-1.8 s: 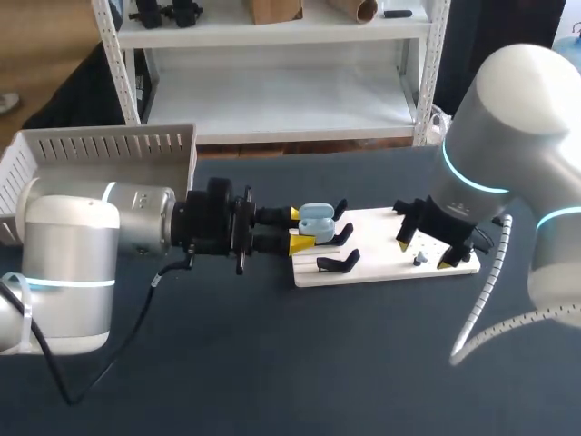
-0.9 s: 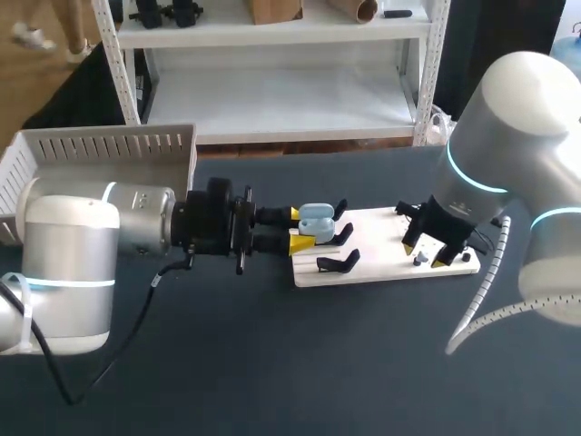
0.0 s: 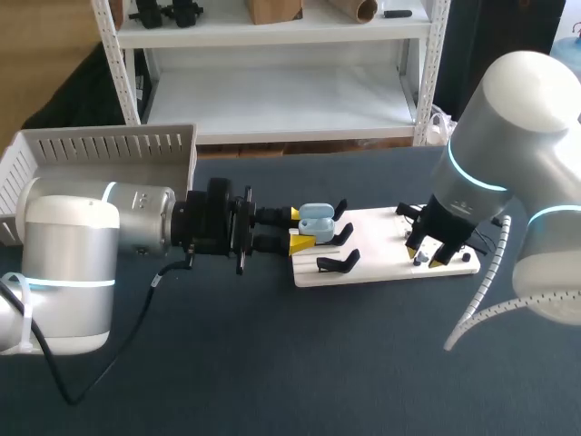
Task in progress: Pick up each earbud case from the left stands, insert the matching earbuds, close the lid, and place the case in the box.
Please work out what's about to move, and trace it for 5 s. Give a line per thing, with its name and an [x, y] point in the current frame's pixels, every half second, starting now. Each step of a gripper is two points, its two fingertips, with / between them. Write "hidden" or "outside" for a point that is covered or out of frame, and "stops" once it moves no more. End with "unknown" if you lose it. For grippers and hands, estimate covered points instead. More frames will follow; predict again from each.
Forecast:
light blue earbud: [421, 257] [421, 257] [424, 242] [425, 209] [388, 197] [379, 193] [351, 195] [340, 197] [330, 201] [317, 208] [302, 212]
robot's right gripper: [417, 256]/[432, 263] [420, 257]/[428, 261] [421, 245]/[430, 249] [422, 209]/[432, 214] [385, 198]/[397, 200] [377, 192]/[389, 194] [347, 194]/[358, 192] [335, 198]/[346, 196] [326, 200]/[337, 198] [312, 207]/[322, 204] [297, 211]/[308, 208]

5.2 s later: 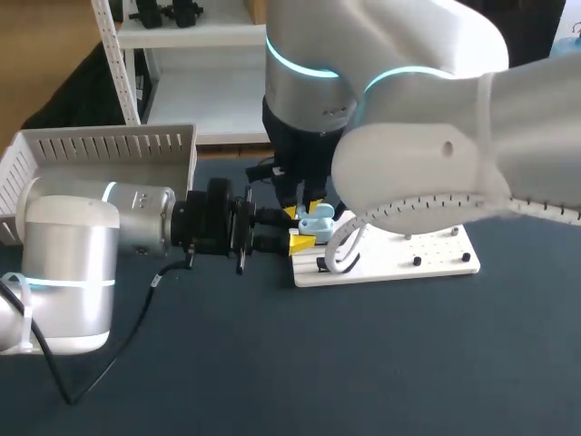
light blue earbud: [301, 212] [306, 211] [309, 213] [309, 213] [310, 213] [310, 213] [308, 213] [309, 216] [309, 218] stops
robot's right gripper: [296, 212]/[307, 209] [302, 213]/[312, 210] [305, 215]/[315, 212] [305, 218]/[315, 215] [306, 218]/[317, 215] [306, 217]/[317, 214] [304, 218]/[315, 215] [304, 219]/[314, 216] [304, 224]/[315, 221] [294, 224]/[318, 217] [308, 198]/[367, 190]

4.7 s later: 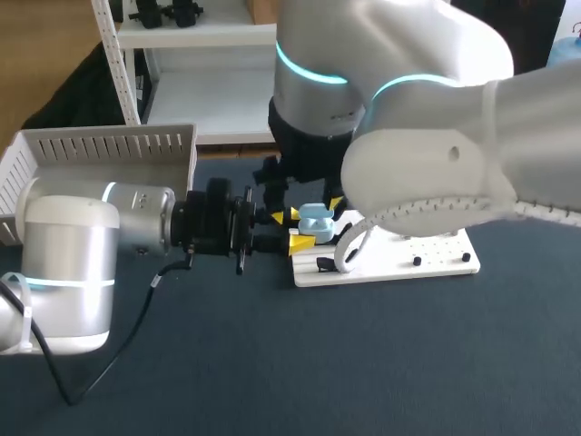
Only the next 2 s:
light blue earbud case: [316, 223] [316, 223] [317, 226] [317, 228] [268, 207]
robot's left gripper: [314, 224]/[314, 237] [314, 224]/[314, 237] [314, 225]/[314, 237] [314, 224]/[314, 237] [276, 209]/[277, 221]
robot's right gripper: [285, 217]/[326, 207] [321, 193]/[380, 190] [319, 206]/[377, 202] [320, 196]/[379, 192] [352, 183]/[412, 185]

